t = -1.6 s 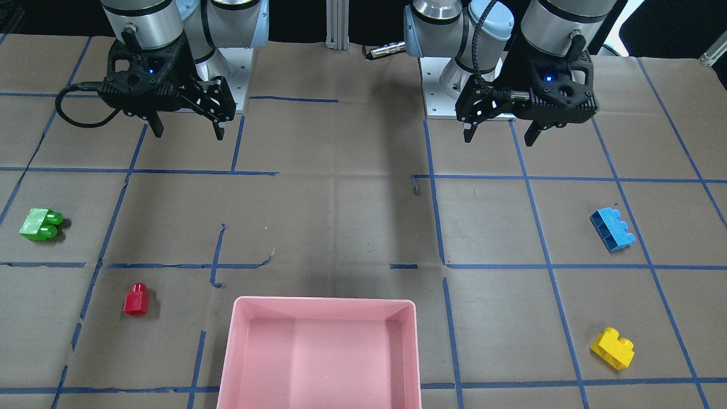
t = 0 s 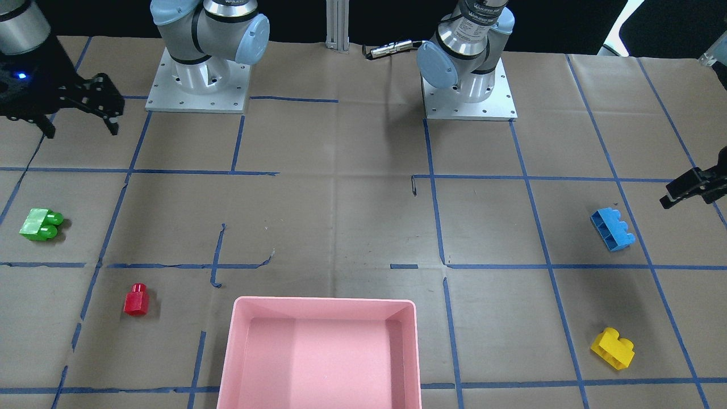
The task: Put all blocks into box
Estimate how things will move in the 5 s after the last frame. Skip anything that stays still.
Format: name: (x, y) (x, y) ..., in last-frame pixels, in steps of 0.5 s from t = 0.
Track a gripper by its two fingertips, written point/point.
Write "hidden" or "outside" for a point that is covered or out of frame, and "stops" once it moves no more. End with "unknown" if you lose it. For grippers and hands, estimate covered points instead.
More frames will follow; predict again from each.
green block: (42, 225) (42, 225) (42, 225) (42, 225) (42, 225) (42, 225) (41, 226) (40, 225) (38, 225) (16, 209) (9, 209)
blue block: (612, 229) (612, 229) (612, 229) (612, 229) (612, 229) (613, 229) (616, 229) (643, 228) (668, 228) (575, 277) (491, 320)
robot's left gripper: (703, 200)/(664, 205) (664, 219)/(629, 224) (643, 227)/(612, 233) (637, 232)/(608, 237) (629, 232)/(601, 237) (624, 233)/(602, 237) (626, 233)/(607, 236) (658, 231)/(635, 235) (684, 235)/(657, 239) (619, 271)/(586, 272) (477, 325)/(437, 319)
robot's right gripper: (117, 135)/(58, 137) (38, 153)/outside (27, 184)/outside (31, 211)/outside (51, 220)/(7, 220) (57, 222)/(15, 222) (60, 223)/(19, 224) (61, 225)/(22, 225) (54, 224)/(27, 224) (29, 216)/(0, 216) outside

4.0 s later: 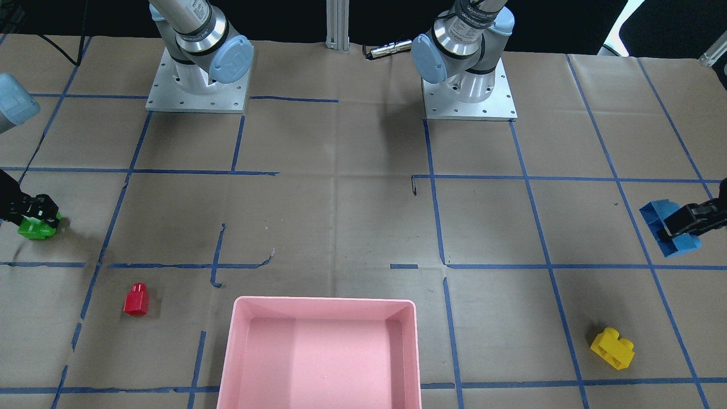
green block: (39, 225) (16, 209) (8, 208) (39, 247) (70, 287) (145, 313) (228, 338) (312, 362) (329, 373) (319, 378) (308, 383)
blue block: (669, 227) (577, 276) (492, 320) (427, 347) (363, 375) (352, 378) stops
robot's left gripper: (684, 235)/(657, 239) (621, 270)/(588, 271) (480, 324)/(439, 319) (396, 374)/(359, 367) (380, 378)/(334, 370) (431, 352)/(370, 348) (566, 322)/(507, 327) (684, 315)/(634, 325) (708, 313)/(680, 343) (669, 312)/(656, 352) (649, 332)/(638, 371)
robot's right gripper: (54, 224)/(27, 224) (30, 216)/(1, 216) outside outside (79, 273)/(43, 288) (174, 302)/(139, 319) (293, 315)/(262, 333) (348, 342)/(314, 365) (348, 338)/(301, 370) (263, 319)/(209, 345) (142, 301)/(79, 312)

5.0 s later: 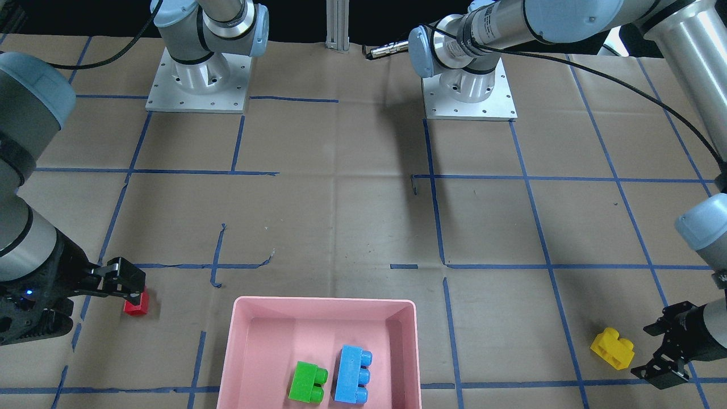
red block: (136, 300) (136, 300) (136, 300) (136, 300) (126, 305) (125, 312) (193, 324) (265, 348) (318, 378) (326, 388) (334, 398)
yellow block: (612, 349) (612, 349) (612, 349) (612, 349) (613, 348) (618, 347) (639, 341) (659, 337) (640, 342) (561, 354) (482, 365)
robot's left gripper: (648, 332)/(637, 371) (627, 330)/(617, 366) (617, 328)/(606, 362) (614, 328)/(604, 360) (611, 332)/(603, 356) (613, 331)/(605, 354) (629, 327)/(622, 351) (662, 317)/(654, 342) (664, 321)/(647, 344) (619, 338)/(591, 352) (511, 349)/(477, 355)
robot's right gripper: (140, 300)/(78, 310) (145, 289)/(93, 294) (154, 288)/(108, 290) (156, 296)/(112, 297) (150, 298)/(127, 299) (125, 308)/(106, 308) (157, 316)/(137, 317) (287, 343)/(269, 343) (334, 367)/(298, 367) (313, 366)/(264, 369) (212, 304)/(158, 312)

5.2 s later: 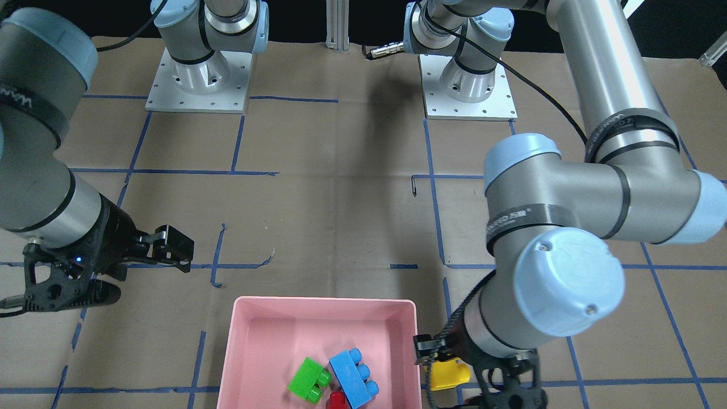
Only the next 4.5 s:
yellow block: (449, 370) (428, 369) (408, 368) (388, 367) stops
robot's left gripper: (461, 353)/(426, 358) (390, 361)/(356, 366) (389, 364)/(345, 370) (436, 346)/(377, 355) (513, 272)/(451, 279) (512, 182)/(455, 182) (513, 161)/(457, 159) (515, 154)/(459, 150) stops
robot's right gripper: (190, 266)/(132, 273) (210, 176)/(154, 180) (239, 151)/(186, 156) (237, 147)/(183, 151) (236, 142)/(181, 147) (233, 145)/(177, 149) (228, 144)/(171, 148) (224, 144)/(165, 148) (223, 141)/(164, 145) (225, 138)/(166, 142)

